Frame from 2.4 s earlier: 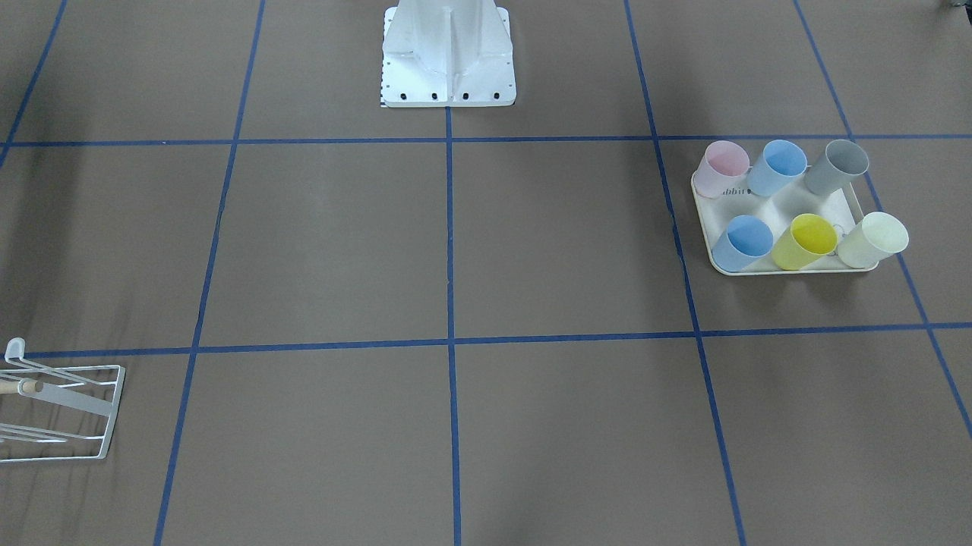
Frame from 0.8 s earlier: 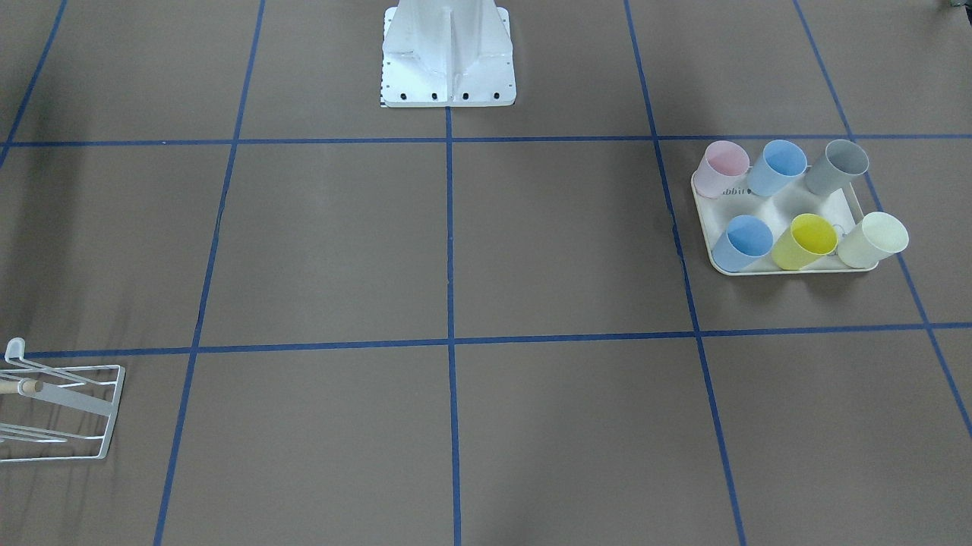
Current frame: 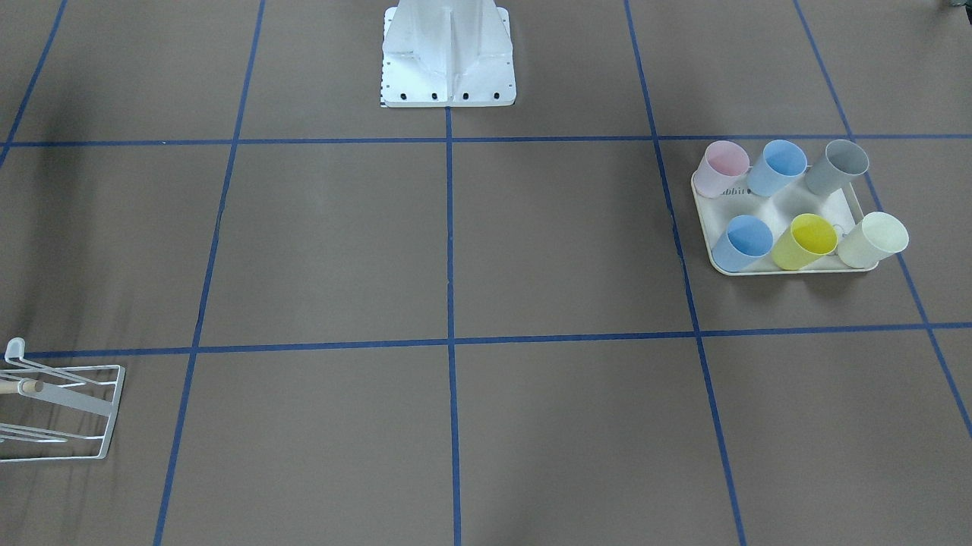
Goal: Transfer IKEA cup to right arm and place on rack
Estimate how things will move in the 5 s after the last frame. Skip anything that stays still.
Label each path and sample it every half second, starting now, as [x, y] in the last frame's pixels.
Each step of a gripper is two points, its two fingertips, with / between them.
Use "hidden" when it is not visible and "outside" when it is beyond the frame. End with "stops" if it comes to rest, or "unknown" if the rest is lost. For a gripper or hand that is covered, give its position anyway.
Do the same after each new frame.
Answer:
white plastic cup: [872, 241] [872, 241] [872, 241] [872, 241] [872, 241] [872, 241] [867, 239] [882, 241] [903, 245] [906, 232] [889, 212]
robot's left gripper: outside outside outside/[921, 209] [948, 248]/[890, 226] [931, 253]/[883, 234] [905, 251]/[883, 242] [898, 249]/[886, 244] [882, 243]/[881, 243] [928, 248]/[926, 247] outside [936, 211]/[935, 211]
robot's right gripper: outside outside [33, 175]/outside [35, 174]/outside [36, 174]/outside [36, 174]/outside [36, 174]/outside [37, 175]/outside [36, 179]/outside [53, 179]/outside [84, 172]/[17, 220]

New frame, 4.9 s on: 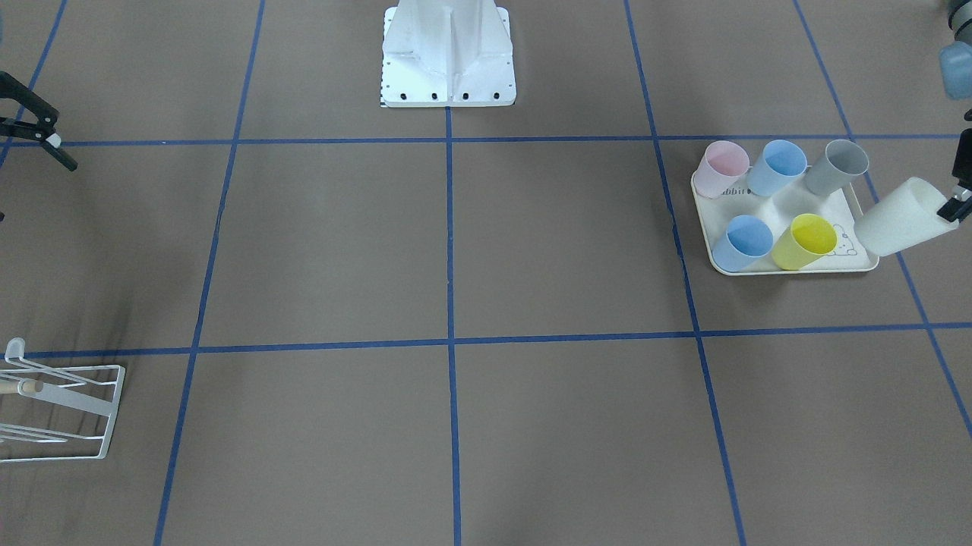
white plastic cup: [905, 217] [778, 181] [666, 152] [588, 138] [510, 125] [448, 114] stops
robot's left gripper: [946, 219]/[945, 218] [822, 169]/[822, 169] [680, 170]/[679, 170] [574, 187]/[573, 187] [509, 150]/[509, 150] [486, 117]/[486, 116] [487, 118]/[486, 118] [481, 118]/[480, 118] [480, 119]/[480, 119] stops
robot's right gripper: [77, 171]/[9, 219] [161, 184]/[100, 232] [300, 172]/[243, 224] [408, 141]/[362, 190] [448, 122]/[409, 167] [451, 119]/[414, 163] [452, 116]/[416, 160] [454, 115]/[418, 159] stops

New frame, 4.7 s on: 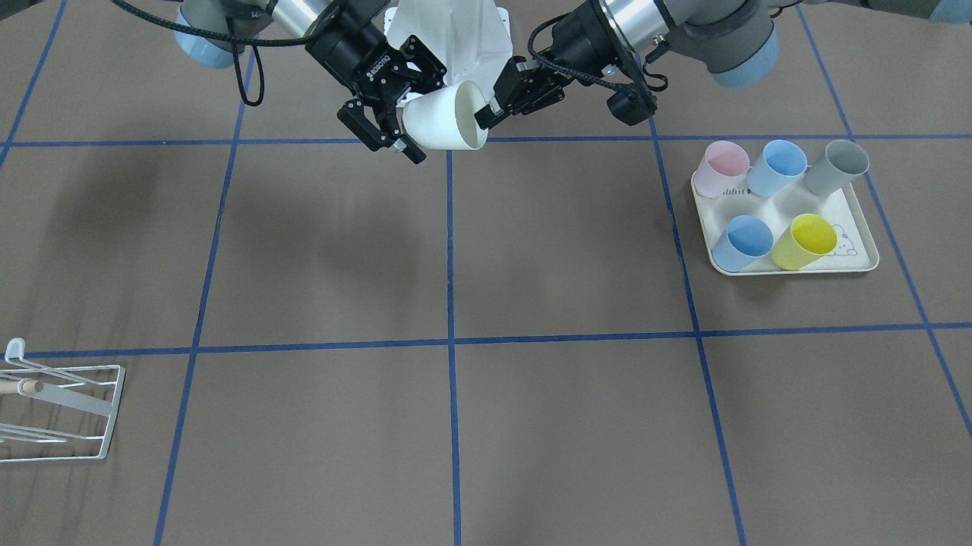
white plastic cup: [445, 117] [446, 118] [447, 120] [448, 121] [447, 122] [424, 144] [339, 196] [185, 265] hidden hidden hidden
robot's left gripper: [482, 123]/[481, 123] [485, 125]/[485, 125] [486, 125]/[485, 125] [489, 123]/[481, 120] [526, 126]/[494, 110] [625, 138]/[591, 115] [691, 158]/[653, 129] [757, 174]/[714, 144] stops
robot's right gripper: [454, 117]/[423, 157] [455, 116]/[423, 156] [454, 119]/[426, 155] [450, 121]/[423, 156] [448, 124]/[423, 156] [439, 130]/[413, 162] [355, 190]/[323, 223] [190, 250]/[147, 283] outside outside outside

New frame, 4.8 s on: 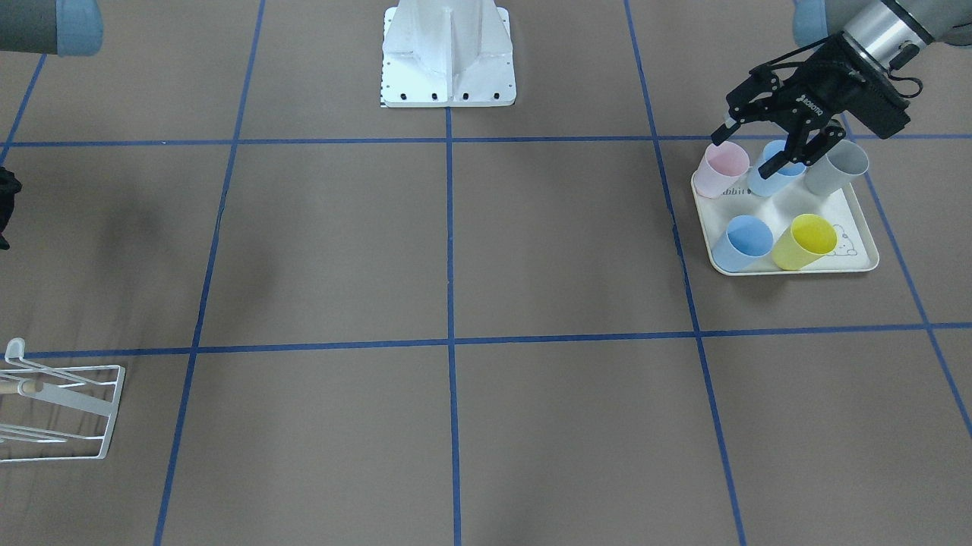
robot's left gripper: [759, 174]/[715, 143] [758, 174]/[714, 142] [758, 174]/[714, 142] [757, 174]/[714, 143] [757, 174]/[714, 143] [758, 174]/[714, 142] [758, 174]/[715, 142] [761, 174]/[717, 143] [828, 198]/[776, 170] [892, 231]/[831, 211] [899, 237]/[837, 219]
robot's right gripper: outside outside outside outside outside outside outside outside outside [98, 250]/[36, 281] [194, 204]/[125, 236]

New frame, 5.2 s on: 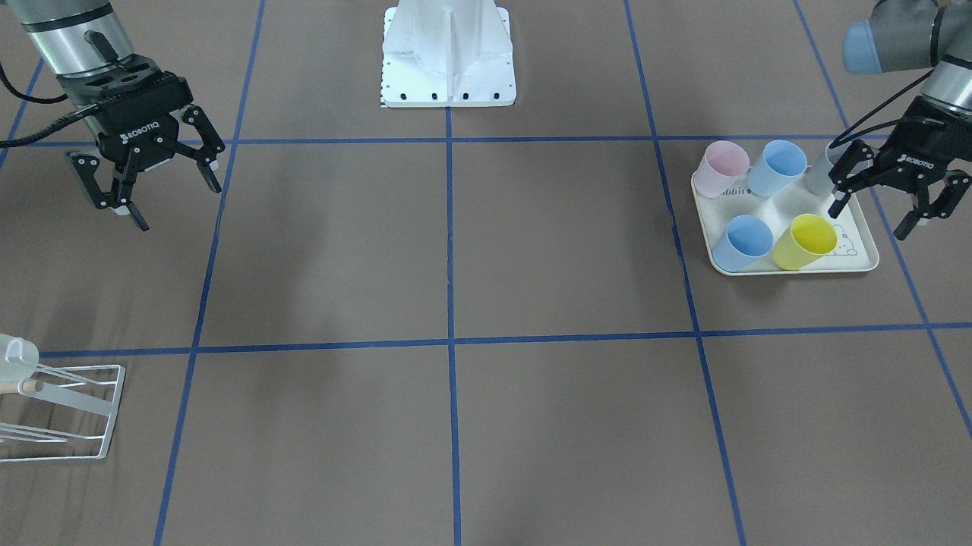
yellow plastic cup: [805, 241] [805, 241] [805, 241] [802, 240] [801, 239] [841, 233] [791, 174] [661, 113] [512, 53] [467, 49] [451, 56]
robot's left gripper: [897, 237]/[835, 217] [900, 253]/[842, 235] [857, 256]/[804, 239] [830, 253]/[803, 243] [824, 248]/[822, 248] [874, 243]/[872, 242] [825, 183]/[824, 182] [677, 120]/[676, 119] [528, 71]/[527, 69] [487, 66]/[485, 65] [472, 81]/[471, 79]
robot's right gripper: [213, 193]/[148, 227] [236, 182]/[176, 218] [238, 181]/[180, 217] [238, 181]/[180, 217] [239, 180]/[181, 217] [257, 176]/[203, 214] [299, 169]/[254, 210] [346, 142]/[312, 187] [407, 116]/[381, 161] [430, 93]/[409, 140] [436, 85]/[416, 132]

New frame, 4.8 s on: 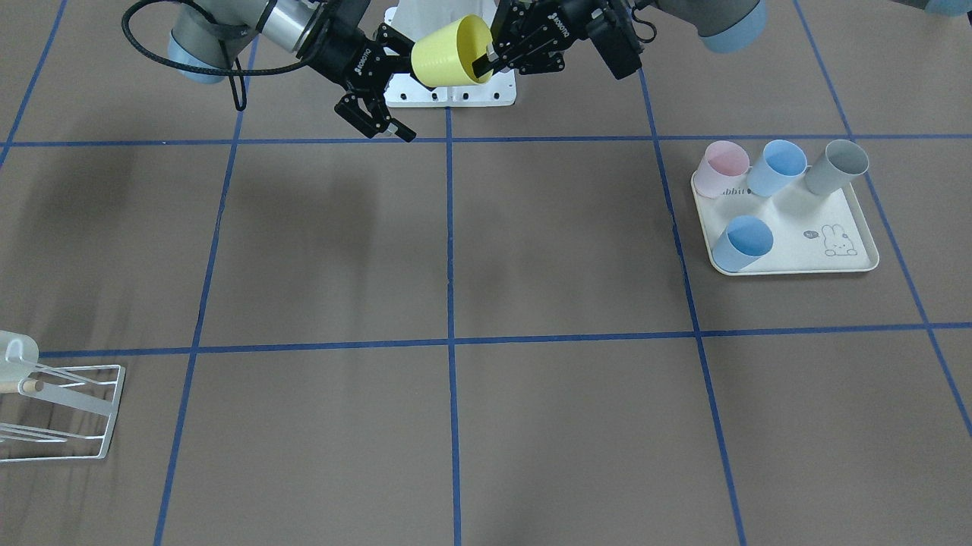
yellow plastic cup: [453, 53] [449, 61] [446, 68] [443, 74] [443, 74] [443, 73] [440, 76] [414, 118] [276, 186] [131, 255] [46, 296]
robot's left gripper: [478, 74]/[477, 73] [469, 89]/[468, 88] [467, 92]/[465, 91] [469, 95]/[468, 94] [469, 94]/[468, 93] [467, 93]/[465, 91] [486, 102]/[459, 77] [571, 142]/[531, 108] [677, 176]/[632, 145] [707, 177]/[660, 145] [706, 173]/[659, 140]
robot's right gripper: [433, 89]/[413, 136] [439, 80]/[419, 127] [444, 66]/[426, 114] [444, 64]/[426, 112] [445, 69]/[427, 113] [445, 77]/[432, 110] [444, 78]/[430, 112] [418, 115]/[400, 147] [318, 167]/[286, 198] [158, 228]/[118, 261] outside

